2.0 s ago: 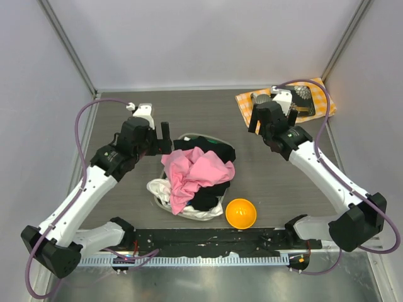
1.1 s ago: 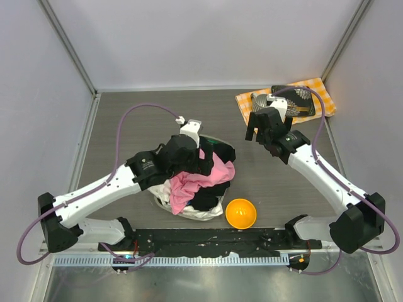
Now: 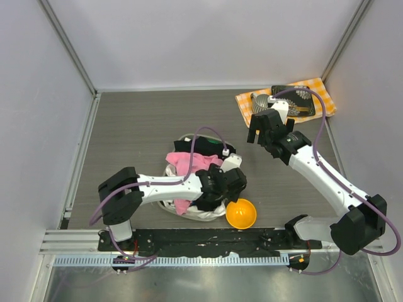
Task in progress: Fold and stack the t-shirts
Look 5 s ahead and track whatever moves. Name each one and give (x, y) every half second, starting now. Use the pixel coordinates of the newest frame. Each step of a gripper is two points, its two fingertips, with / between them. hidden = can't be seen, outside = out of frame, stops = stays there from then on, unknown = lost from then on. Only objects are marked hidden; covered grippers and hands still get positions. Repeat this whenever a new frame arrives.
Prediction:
pink t-shirt: (197, 177) (185, 164) (163, 145) (141, 130) (120, 118) (112, 114) (114, 112) (126, 115) (162, 126) (196, 136) (211, 145)
laundry basket with clothes: (196, 177) (184, 164) (164, 145) (144, 131) (122, 122) (114, 118) stops
robot's left gripper: (215, 184)/(234, 192) (200, 168)/(215, 170) (180, 146)/(193, 146) (157, 127)/(170, 127) (132, 116)/(148, 116) (120, 102)/(141, 101) (99, 105)/(120, 101) (110, 114)/(110, 113) (118, 75)/(119, 75) (190, 108)/(190, 108) (202, 121)/(207, 121)
robot's right gripper: (254, 135)/(278, 138) (254, 136)/(278, 139) (248, 137)/(271, 140) (244, 141)/(266, 143) (239, 139)/(261, 142) (237, 139)/(259, 142) (236, 141)/(258, 144) (235, 145)/(257, 147) (235, 146)/(257, 148) (251, 132)/(276, 136) (259, 142)/(284, 146)

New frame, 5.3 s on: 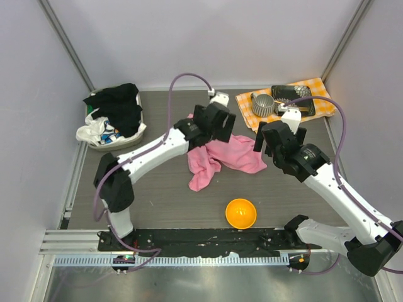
orange bowl: (241, 213) (241, 213) (238, 216) (215, 195) (180, 163) (128, 159) (108, 169) (99, 176) (94, 180) stops
robot's left gripper: (204, 126)/(226, 133) (206, 188)/(227, 200) (218, 211)/(237, 223) (230, 214)/(231, 215) (169, 164)/(171, 164) (118, 169)/(119, 168) (99, 181)/(100, 180) (88, 189)/(91, 185) (83, 192)/(92, 178) (87, 161)/(99, 146) (165, 160)/(181, 156)
robot's right gripper: (261, 141)/(287, 146) (264, 144)/(289, 148) (266, 149)/(291, 153) (267, 152)/(292, 155) (263, 151)/(288, 155) (251, 151)/(275, 154) (246, 154)/(269, 155) (245, 155)/(268, 156) (244, 155)/(267, 156) (237, 144)/(260, 145) (240, 139)/(262, 141)

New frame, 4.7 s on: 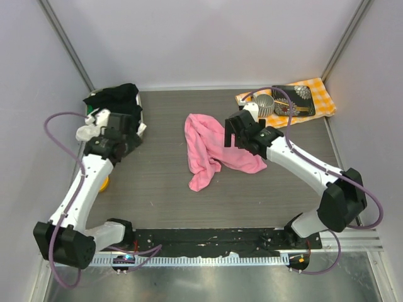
pink t-shirt: (219, 150) (219, 150) (219, 150) (220, 149) (218, 150) (197, 151) (186, 158) (186, 162) (186, 162) (188, 162) (198, 157)
robot's left gripper: (122, 152)/(137, 141) (173, 166)/(189, 163) (181, 163)/(196, 160) (191, 158)/(195, 157) (187, 159)/(187, 159) (142, 106)/(142, 106) (157, 128)/(157, 128) (171, 133)/(171, 133) (162, 129)/(162, 129) (153, 135)/(153, 135) (128, 131)/(128, 131)
robot's right gripper: (231, 140)/(253, 140) (246, 139)/(269, 141) (251, 140)/(274, 143) (251, 146)/(274, 148) (249, 147)/(272, 149) (237, 137)/(259, 140) (237, 141)/(258, 143) (232, 162)/(253, 162) (227, 171)/(241, 171) (234, 166)/(234, 166) (260, 130)/(260, 130)

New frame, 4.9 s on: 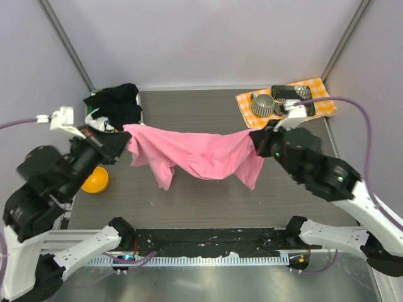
pink t-shirt: (195, 153) (207, 172) (212, 179) (212, 179) (212, 179) (212, 179) (212, 179) (212, 179) (207, 179) (193, 173) (188, 171)
robot's left gripper: (133, 131)/(133, 131) (158, 127)/(158, 127) (156, 151)/(176, 142) (159, 174)/(178, 168) (162, 183)/(173, 179) (160, 181)/(170, 177) (165, 175)/(167, 174) (166, 168)/(166, 168) (133, 135)/(133, 135) (107, 111)/(108, 110) (97, 110)/(98, 109)
robot's right gripper: (250, 133)/(250, 133) (259, 130)/(259, 130) (256, 141)/(281, 145) (253, 139)/(278, 143) (252, 147)/(277, 149) (252, 150)/(277, 152) (252, 152)/(276, 154) (251, 153)/(275, 155) (255, 160)/(280, 161) (252, 167)/(276, 167) (226, 183)/(246, 176)

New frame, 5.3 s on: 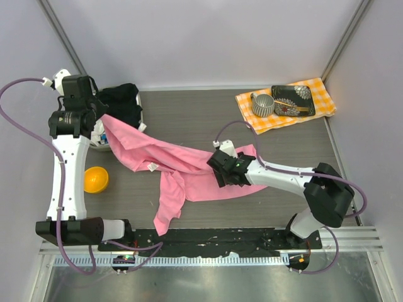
pink t-shirt: (188, 171) (188, 171) (187, 166) (180, 153) (177, 165) (188, 173) (196, 164) (200, 154) (201, 151) stops
robot's left gripper: (98, 109)/(98, 108) (98, 108)/(98, 108) (96, 107)/(96, 107) (76, 91)/(76, 91) (54, 102)/(54, 102) (104, 87)/(104, 87) (143, 100)/(143, 100) (144, 77)/(158, 67) (166, 108)/(189, 99) (173, 169)/(194, 165) (181, 176)/(200, 174)
robot's right gripper: (225, 180)/(242, 174) (228, 171)/(233, 170) (238, 151)/(238, 151) (257, 118)/(257, 118) (273, 121)/(273, 121) (244, 112)/(244, 112) (260, 124)/(260, 124) (237, 94)/(255, 99) (238, 108)/(261, 111) (247, 157)/(269, 158) (242, 156)/(262, 157)

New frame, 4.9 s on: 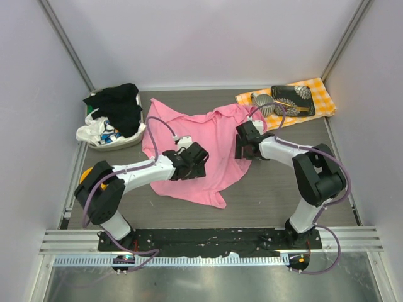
pink t-shirt: (201, 151) (203, 154) (208, 164) (209, 169) (209, 174) stops
robot's left gripper: (180, 176)/(200, 173) (173, 181)/(193, 177) (164, 186)/(183, 181) (165, 163)/(186, 158) (166, 157)/(187, 152) (163, 159)/(184, 153) (161, 160)/(182, 154) (161, 159)/(181, 154) (160, 159)/(179, 155) (171, 143)/(182, 140) (173, 121)/(180, 118)
robot's right gripper: (243, 156)/(262, 157) (246, 168)/(265, 169) (237, 207)/(258, 208) (248, 166)/(272, 171) (255, 161)/(270, 161) (247, 164)/(260, 162) (249, 164)/(255, 163) (251, 163)/(253, 163) (254, 161)/(254, 161) (261, 143)/(261, 143) (262, 147)/(262, 147)

